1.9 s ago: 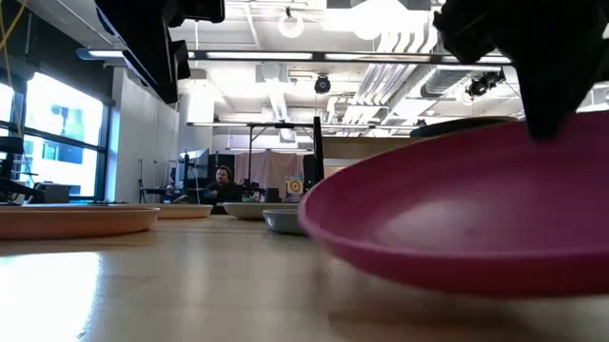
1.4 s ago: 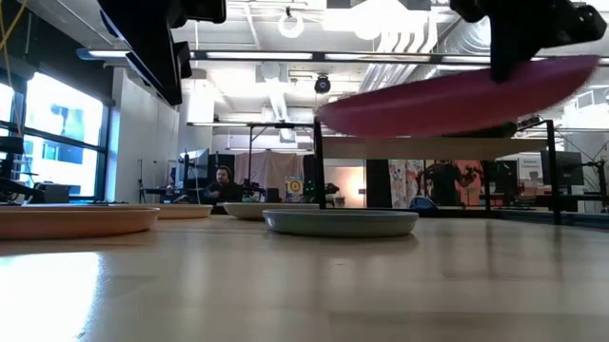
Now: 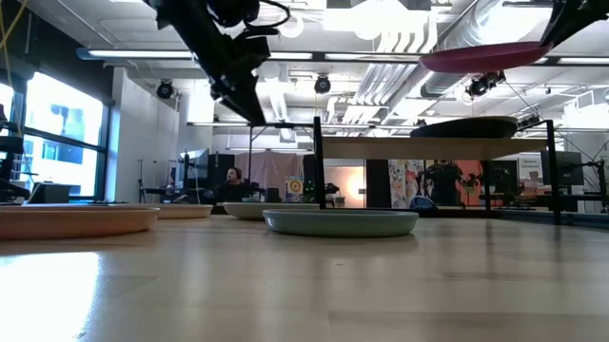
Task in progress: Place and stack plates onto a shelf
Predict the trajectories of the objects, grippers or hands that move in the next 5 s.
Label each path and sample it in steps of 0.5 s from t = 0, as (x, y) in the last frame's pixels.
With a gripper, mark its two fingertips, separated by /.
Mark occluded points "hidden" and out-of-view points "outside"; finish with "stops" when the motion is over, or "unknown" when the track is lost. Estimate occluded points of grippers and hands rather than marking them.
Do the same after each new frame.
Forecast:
magenta plate: (485, 57) (494, 50) (489, 55) (487, 80) (474, 85) (462, 89) (462, 101) (462, 112) (461, 118) stops
robot's left gripper: (261, 123)/(264, 123) (266, 111)/(271, 112) (257, 114)/(261, 115) (249, 118)/(253, 119) (241, 120)/(246, 121) stops
robot's right gripper: (542, 51)/(542, 51) (553, 43)/(553, 43) (540, 47)/(540, 47) (532, 78)/(532, 78) (508, 90)/(508, 90) (510, 83)/(510, 83) (499, 98)/(499, 98) (496, 106)/(496, 106) (507, 112)/(507, 112) stops

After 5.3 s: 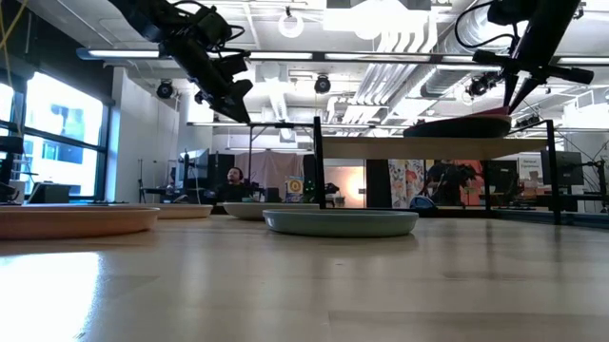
robot's right gripper: (505, 114)/(505, 114) (503, 113)/(503, 113) (501, 113)/(501, 113) (501, 113)/(501, 113) (503, 113)/(503, 113) (497, 119)/(497, 119) (495, 118)/(496, 118) (490, 109)/(504, 114) (468, 85)/(478, 93) (437, 61)/(444, 72) (421, 44)/(427, 57)

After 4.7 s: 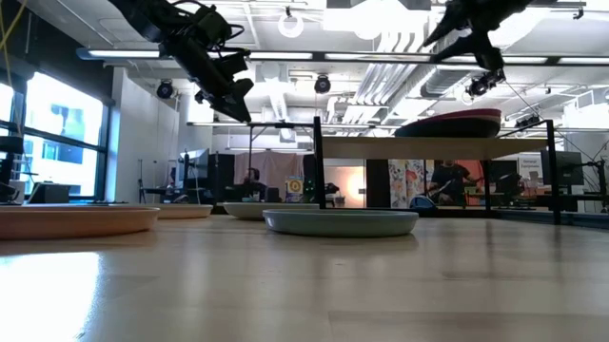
off-white plate: (271, 211) (271, 211) (271, 211) (271, 211) (271, 211) (271, 211) (271, 211) (270, 205) (259, 168) (243, 110) (256, 59)
robot's left gripper: (244, 119)/(250, 120) (248, 117)/(255, 116) (252, 118)/(259, 115) (246, 161)/(253, 157) (242, 190)/(250, 187) (237, 204)/(245, 202) (233, 210)/(241, 208) (240, 207)/(240, 207) (229, 163)/(229, 163) (209, 105)/(209, 105) (222, 62)/(222, 62)
robot's right gripper: (424, 47)/(430, 59) (417, 48)/(424, 61) (398, 67)/(407, 79) (376, 41)/(382, 56) (376, 41)/(382, 56) (376, 41)/(382, 56) (376, 41)/(382, 56) (376, 41)/(382, 56) (375, 40)/(381, 55) (375, 40)/(380, 55) outside/(358, 10)

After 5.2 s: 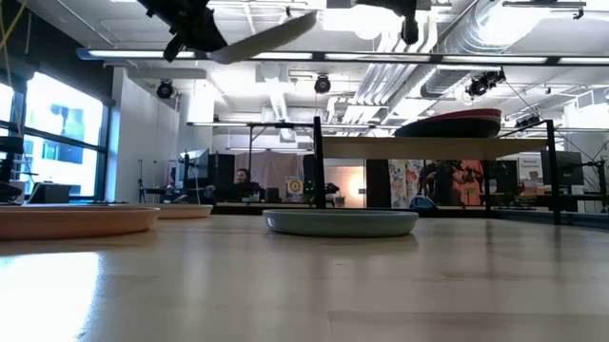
off-white plate: (263, 39) (269, 37) (278, 66) (282, 79) (284, 80) (289, 77) (294, 74) (300, 68) (316, 73) (363, 68) (409, 72)
robot's left gripper: (231, 54)/(231, 54) (241, 44)/(241, 44) (254, 67)/(254, 67) (259, 78)/(259, 78) (260, 77)/(260, 77) (265, 72)/(265, 72) (265, 72)/(268, 70) (265, 71)/(270, 66) (269, 50)/(274, 45) stops
robot's right gripper: outside outside (339, 20)/(346, 31) (328, 49)/(337, 58) (332, 66)/(341, 73) (334, 67)/(340, 72) (340, 73)/(341, 73) (346, 68)/(346, 69) (362, 72)/(362, 72) (404, 64)/(404, 64) (455, 62)/(455, 62)

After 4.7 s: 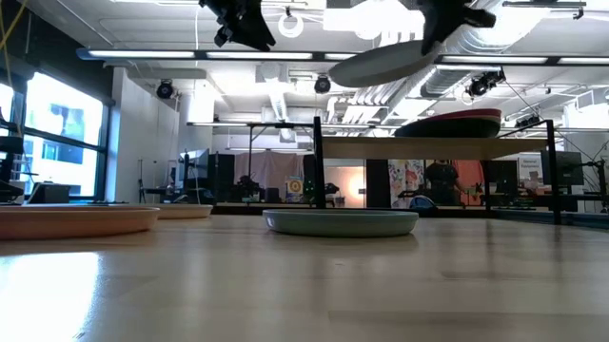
off-white plate: (384, 64) (426, 78) (445, 101) (449, 110) (448, 112) (447, 114) (446, 115) stops
robot's left gripper: (269, 51)/(273, 45) (268, 52)/(272, 47) (269, 49)/(274, 44) (269, 49)/(274, 44) (271, 47)/(275, 42) (272, 45)/(276, 41) (272, 45)/(276, 41) (272, 45)/(276, 41) (272, 45)/(276, 41) (274, 55)/(279, 51) (278, 63)/(283, 59)
robot's right gripper: (425, 56)/(425, 56) (466, 70)/(466, 70) (493, 97)/(493, 97) (493, 103)/(493, 103) (489, 111)/(489, 111) (486, 112)/(493, 114) (484, 100)/(494, 103) (486, 100)/(497, 103) (480, 106)/(490, 109) (472, 94)/(481, 98) (406, 71)/(413, 78)

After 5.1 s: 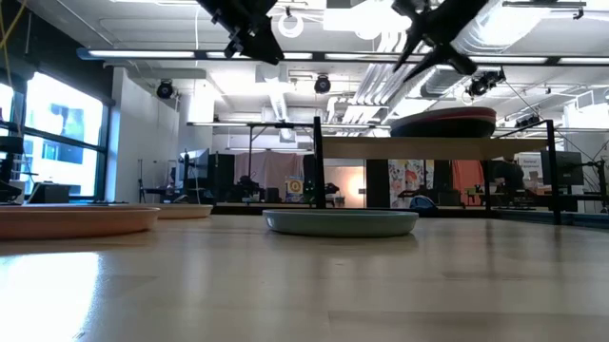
robot's left gripper: (277, 63)/(282, 59) (276, 64)/(281, 60) (276, 64)/(281, 60) (276, 65)/(281, 61) (255, 74)/(259, 70) (202, 79)/(206, 76) (187, 74)/(191, 68) (187, 61)/(192, 54) (182, 47)/(189, 40) (180, 41)/(186, 33) (181, 41)/(188, 34)
robot's right gripper: (394, 74)/(402, 81) (383, 109)/(391, 114) (405, 123)/(414, 127) (413, 126)/(423, 129) (421, 103)/(430, 107) (400, 71)/(409, 78) (404, 66)/(414, 74) (413, 120)/(424, 125) (425, 175)/(435, 176) (408, 195)/(418, 195) (399, 205)/(410, 205)

